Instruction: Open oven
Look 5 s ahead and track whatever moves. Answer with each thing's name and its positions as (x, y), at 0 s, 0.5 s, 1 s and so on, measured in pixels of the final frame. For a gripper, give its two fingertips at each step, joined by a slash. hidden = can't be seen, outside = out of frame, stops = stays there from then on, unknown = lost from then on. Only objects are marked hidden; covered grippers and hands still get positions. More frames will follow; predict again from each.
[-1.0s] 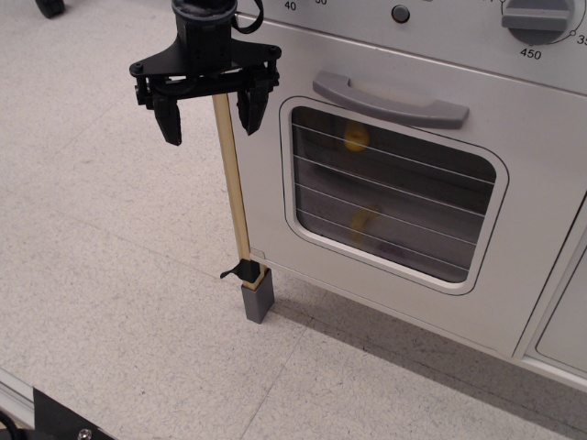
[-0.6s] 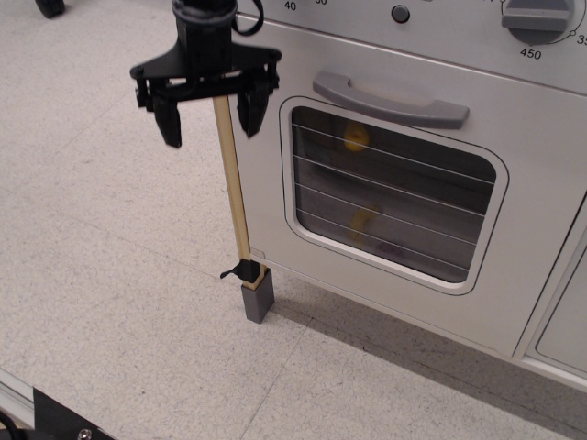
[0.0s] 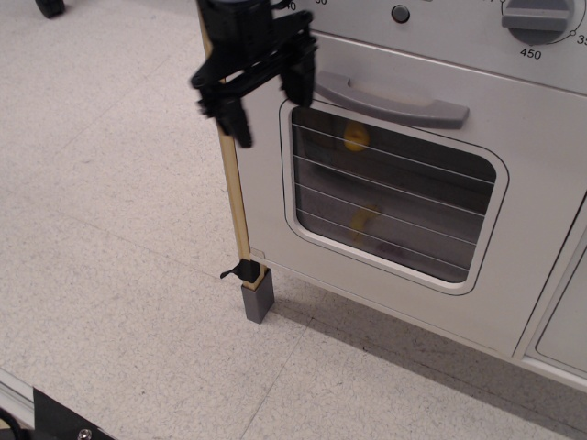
white oven door with window and gray handle: (398, 181) (398, 181) (398, 181) (396, 190) (390, 210) (372, 230) (375, 227) (375, 227) (375, 227) (351, 245) (272, 272)
black two-finger gripper: (247, 147)/(302, 106) (321, 136)/(364, 87) (340, 143)/(374, 93) (330, 160)/(366, 105) (306, 178)/(348, 123) (267, 183)/(323, 137) (260, 147)/(320, 103) (353, 163)/(417, 113) (415, 224)/(482, 171) (343, 236)/(426, 191) (207, 237)/(301, 217)

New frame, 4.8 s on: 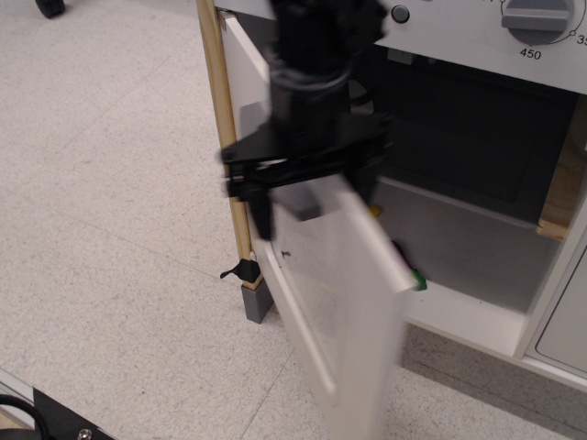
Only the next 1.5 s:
white oven door with window and gray handle: (315, 265) (208, 282) (164, 282) (155, 280)
black two-finger gripper: (266, 239)/(361, 207) (118, 233)/(209, 232) (61, 211)/(151, 216) (105, 181)/(202, 181)

